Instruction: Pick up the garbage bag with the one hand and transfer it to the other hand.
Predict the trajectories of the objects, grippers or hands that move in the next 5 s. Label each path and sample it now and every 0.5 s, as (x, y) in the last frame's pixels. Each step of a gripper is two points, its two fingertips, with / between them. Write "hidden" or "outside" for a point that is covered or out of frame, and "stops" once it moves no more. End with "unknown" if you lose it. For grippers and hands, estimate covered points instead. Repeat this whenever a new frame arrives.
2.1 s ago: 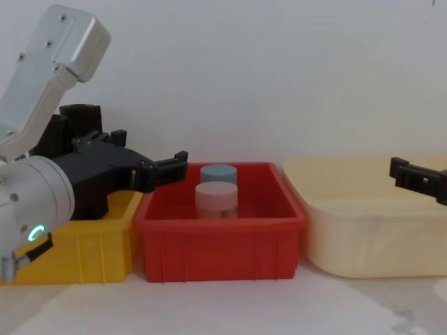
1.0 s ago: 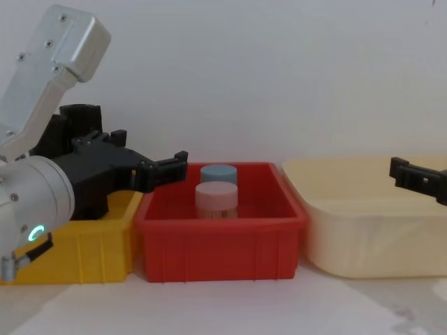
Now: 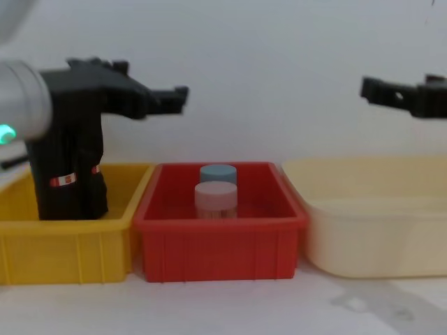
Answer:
left gripper: (184, 100)/(122, 73) (82, 77)/(22, 54) (40, 84)/(17, 84) (59, 96)/(43, 97) (75, 118)/(60, 116) (90, 137)/(75, 131) (97, 142)/(81, 136) (97, 143)/(82, 137) (97, 143)/(82, 137) (96, 143)/(83, 137) (94, 139)/(86, 135)
right gripper: (365, 91)/(428, 84) (262, 54)/(297, 57) (196, 71)/(213, 73) (191, 84)/(207, 84) (205, 107)/(219, 106) (214, 129)/(228, 127) (203, 149)/(218, 145) (189, 174)/(205, 169) (188, 190)/(205, 183) (191, 200)/(206, 191) (191, 201)/(205, 193)

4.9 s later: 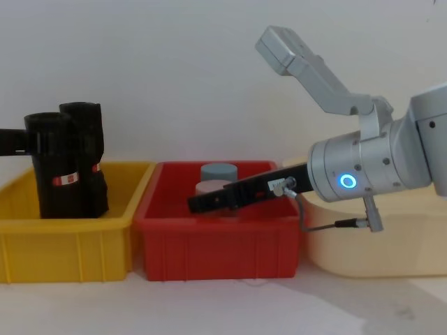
black garbage bag roll: (58, 178) (61, 161) (64, 145) (67, 128) (119, 42) (200, 2) (266, 5) (332, 9) (361, 10) (365, 11) (369, 12)
toothpick jar with pink lid: (217, 221) (217, 204) (217, 187) (218, 171) (279, 83) (375, 43) hidden hidden hidden hidden hidden
left gripper: (95, 143)/(85, 138) (91, 125)/(87, 122) (88, 107)/(88, 106) (84, 89)/(90, 89) (131, 1)/(137, 3) outside outside outside outside outside outside
right gripper: (190, 205)/(205, 196) (193, 186)/(205, 179) (197, 167)/(205, 162) (200, 148)/(205, 145) (261, 66)/(265, 66) (357, 27)/(360, 29) outside outside outside outside (342, 0)/(352, 0)

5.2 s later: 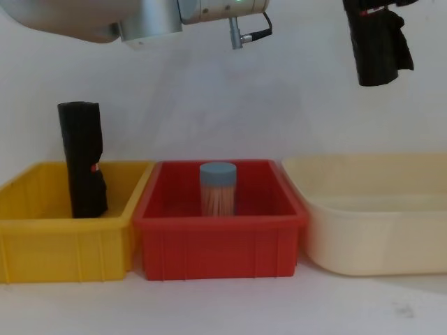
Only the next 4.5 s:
black garbage bag roll: (371, 13) (371, 13) (371, 13) (373, 12) (373, 12) (375, 15) (400, 26) (437, 143) (444, 187) (444, 202)
right gripper: (342, 0)/(352, 0) (338, 23)/(350, 24) (341, 36)/(351, 36) (347, 38)/(355, 38) (350, 38)/(357, 38) (352, 40)/(359, 40) (377, 51)/(384, 51) (413, 71)/(420, 69) (428, 83)/(435, 80) (437, 90)/(444, 87)

